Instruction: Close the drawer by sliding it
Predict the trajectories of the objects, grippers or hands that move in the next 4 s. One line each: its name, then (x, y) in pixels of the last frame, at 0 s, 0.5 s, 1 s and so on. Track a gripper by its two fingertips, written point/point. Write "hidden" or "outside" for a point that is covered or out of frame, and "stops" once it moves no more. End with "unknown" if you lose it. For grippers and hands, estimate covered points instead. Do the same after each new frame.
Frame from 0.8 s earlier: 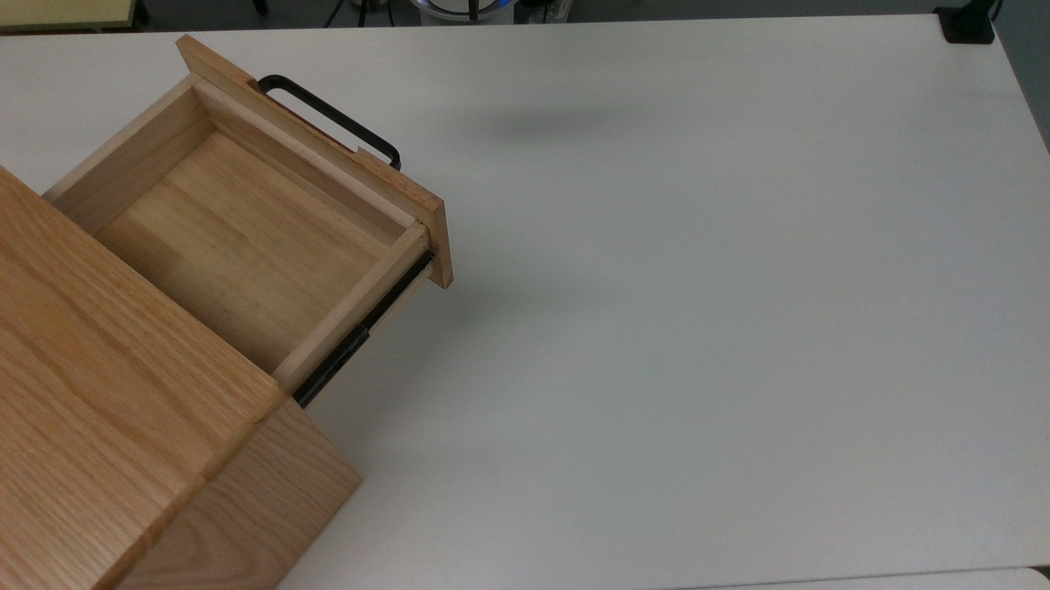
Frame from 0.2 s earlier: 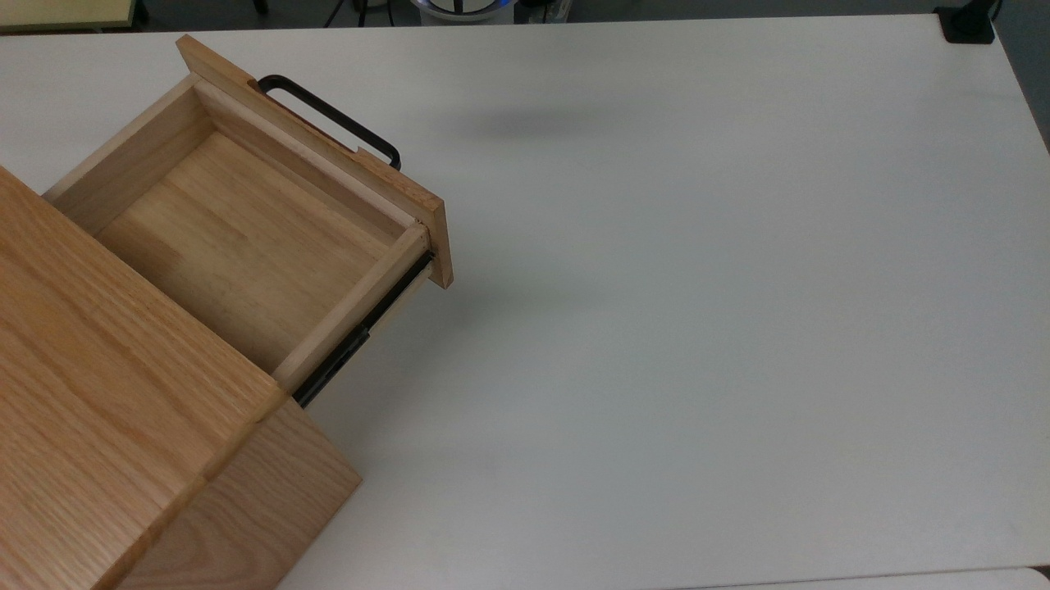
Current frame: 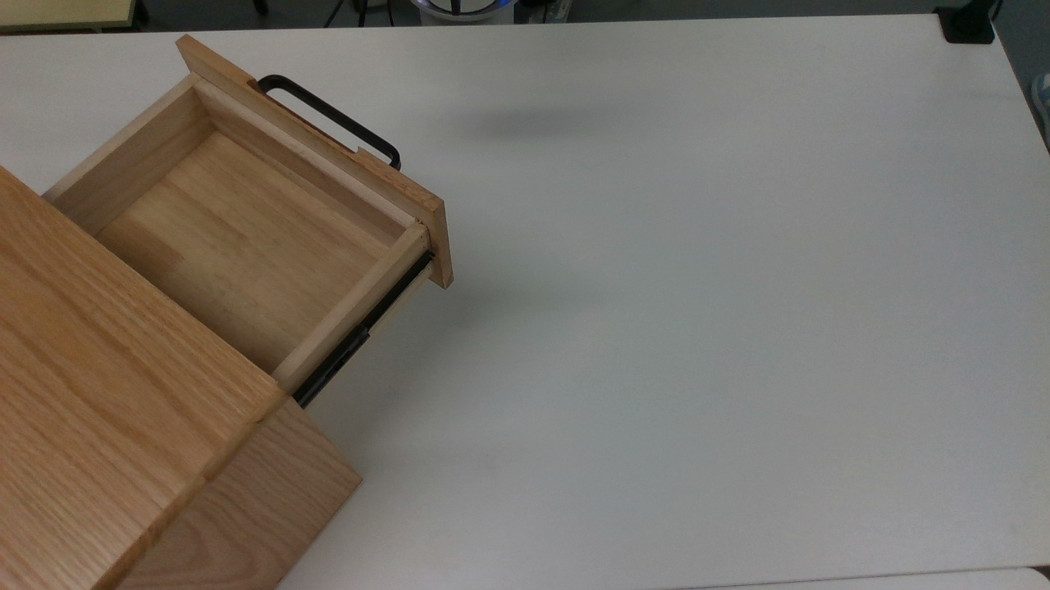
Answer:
wooden drawer with black handle: (246, 228) (246, 228) (246, 228) (202, 269) (148, 318) (103, 359) (69, 390) stops
gripper: (365, 12)/(453, 14) (398, 24)/(416, 26) (373, 97)/(377, 98) (352, 144)/(355, 146) (264, 210)/(267, 212) (205, 271)/(209, 273) (195, 280)/(198, 282) (263, 130)/(288, 137) (279, 58)/(373, 68)

